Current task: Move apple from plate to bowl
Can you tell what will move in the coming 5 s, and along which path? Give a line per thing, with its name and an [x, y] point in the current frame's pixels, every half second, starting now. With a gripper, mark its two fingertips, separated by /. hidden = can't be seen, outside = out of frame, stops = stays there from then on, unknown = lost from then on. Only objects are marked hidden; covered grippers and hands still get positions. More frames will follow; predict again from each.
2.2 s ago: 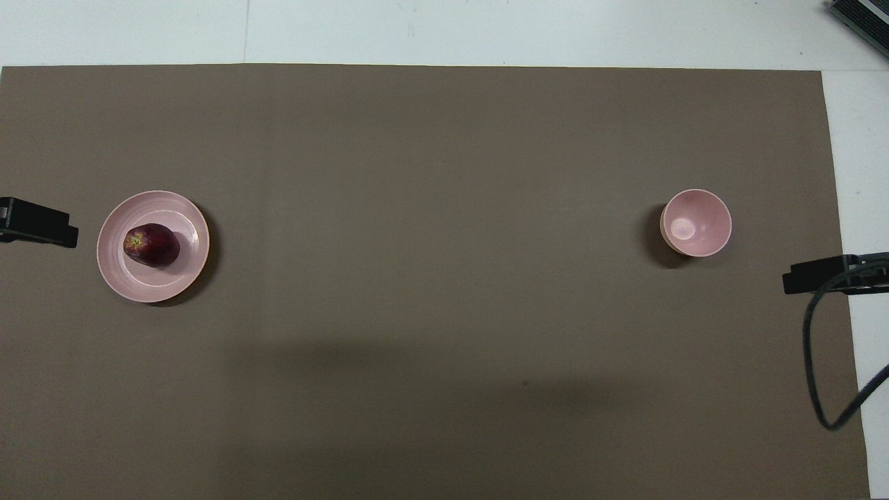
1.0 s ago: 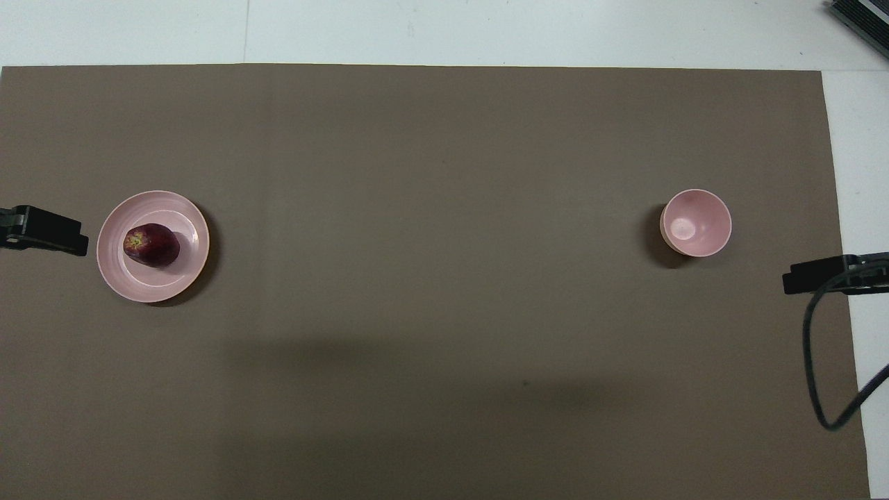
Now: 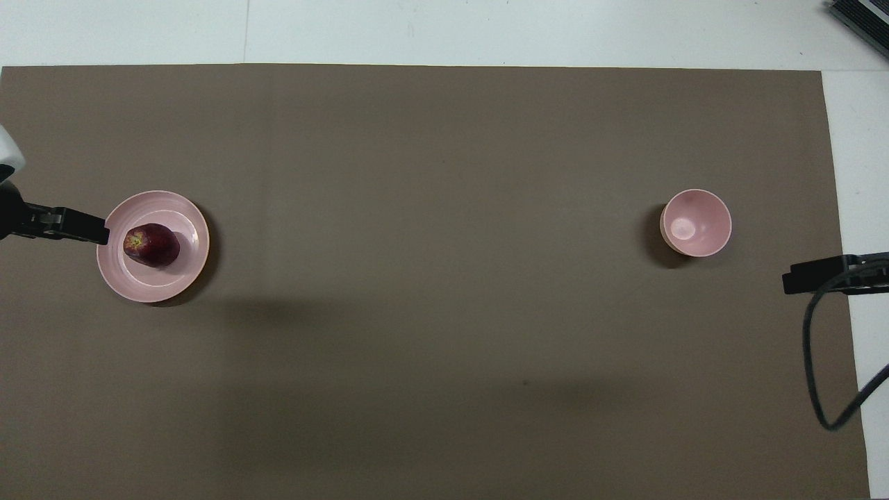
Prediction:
dark red apple: [151, 246] [151, 246] [151, 246] [151, 245] [148, 238] [142, 222] [144, 226] [223, 226] [320, 227] [385, 229] [433, 237]
robot's left gripper: [112, 234]/[47, 227] [158, 231]/[104, 223] [168, 248]/[118, 240] [174, 255]/[134, 251] [168, 245]/[127, 243] [159, 226]/[115, 227] [198, 223]/[155, 246] [301, 221]/[266, 258] [345, 202]/[319, 252] [432, 197]/[416, 258] [500, 219]/[487, 281]
robot's right gripper: [874, 283]/[792, 284] [874, 283]/[792, 284] [874, 283]/[792, 284] [874, 283]/[792, 284] [874, 283]/[792, 284] [874, 283]/[792, 284] [873, 286]/[792, 287] [878, 341]/[802, 351] [869, 358]/[819, 371] [776, 361]/[747, 372] [728, 351]/[715, 356]

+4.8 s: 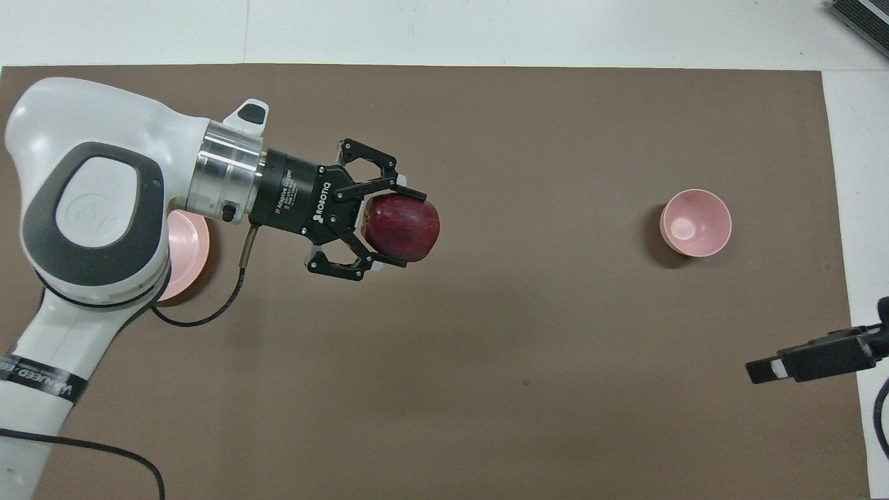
dark red apple: [401, 226] [491, 255] [558, 289] [584, 313] [620, 348] [629, 357] [635, 361] [641, 360] [664, 342] [695, 294] [705, 250]
robot's left gripper: [481, 209]/[467, 271] [523, 224]/[517, 287] [569, 248]/[573, 314] [610, 290]/[611, 358] [636, 312]/[638, 381] [642, 317]/[644, 386] [649, 323]/[650, 393] [649, 325]/[650, 396] [614, 294]/[607, 372] [536, 261]/[511, 323] [429, 226]/[393, 276]
robot's right gripper: [745, 358]/[728, 364] [695, 347]/[691, 347] [661, 330]/[662, 323] [647, 325]/[647, 316] [631, 334]/[628, 326] [631, 353]/[630, 346] [628, 356]/[626, 350] [631, 358]/[626, 352] [664, 341]/[646, 335] [718, 293]/[683, 292] [729, 237]/[684, 251]

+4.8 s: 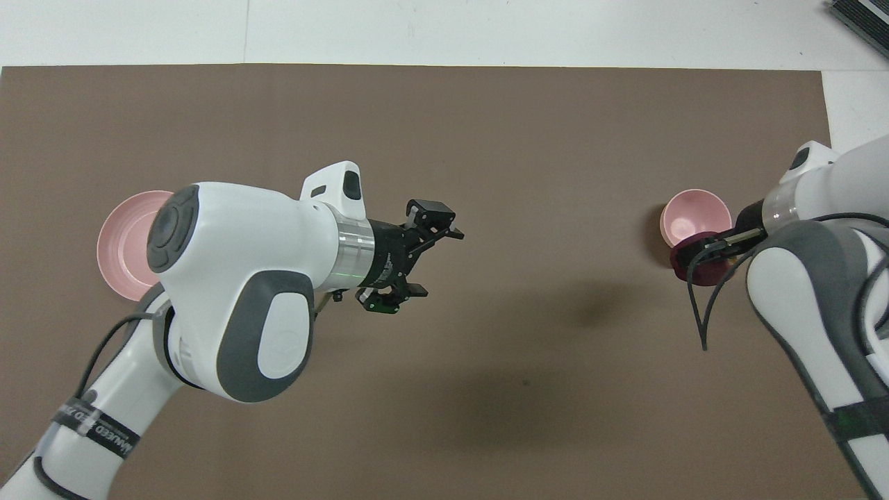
dark red apple: [703, 258] [708, 235] [718, 213] [721, 198] [707, 203] [693, 217] stops
robot's left gripper: [465, 236]/[434, 290] [373, 205]/[330, 250] [264, 206]/[207, 231] [178, 209]/[110, 219] [118, 209]/[47, 220] [121, 211]/[50, 222] [108, 224]/[33, 227] [88, 230]/[9, 232] [76, 231]/outside stops
robot's right gripper: [728, 254]/[685, 263] [743, 220]/[696, 241] [804, 196]/[752, 214] [735, 181]/[693, 203] [731, 192]/[691, 214] [718, 198]/[679, 217] [718, 202]/[679, 221] [730, 188]/[682, 212] [771, 192]/[709, 208] [817, 220]/[746, 227] outside/[813, 231]

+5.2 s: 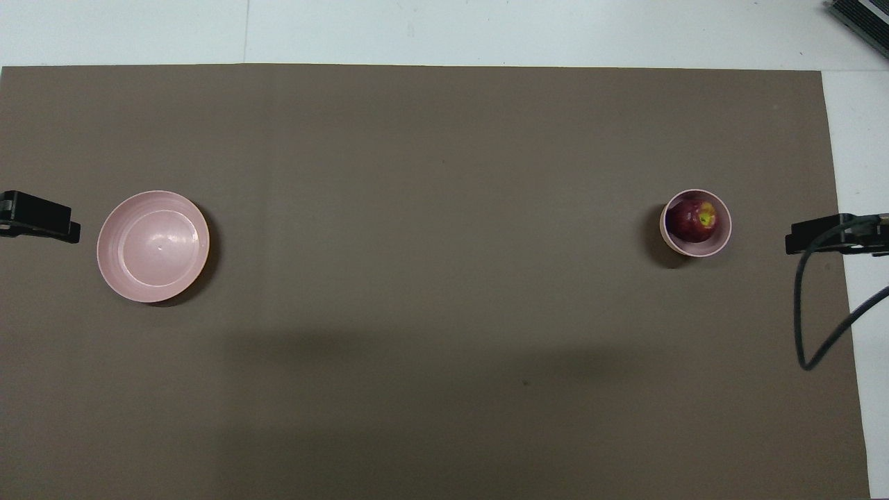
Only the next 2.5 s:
robot's right gripper: [879, 244]/[798, 242] [875, 279]/[790, 275] [868, 280]/[784, 275] outside/[812, 278] outside/[810, 270] outside/[805, 270]

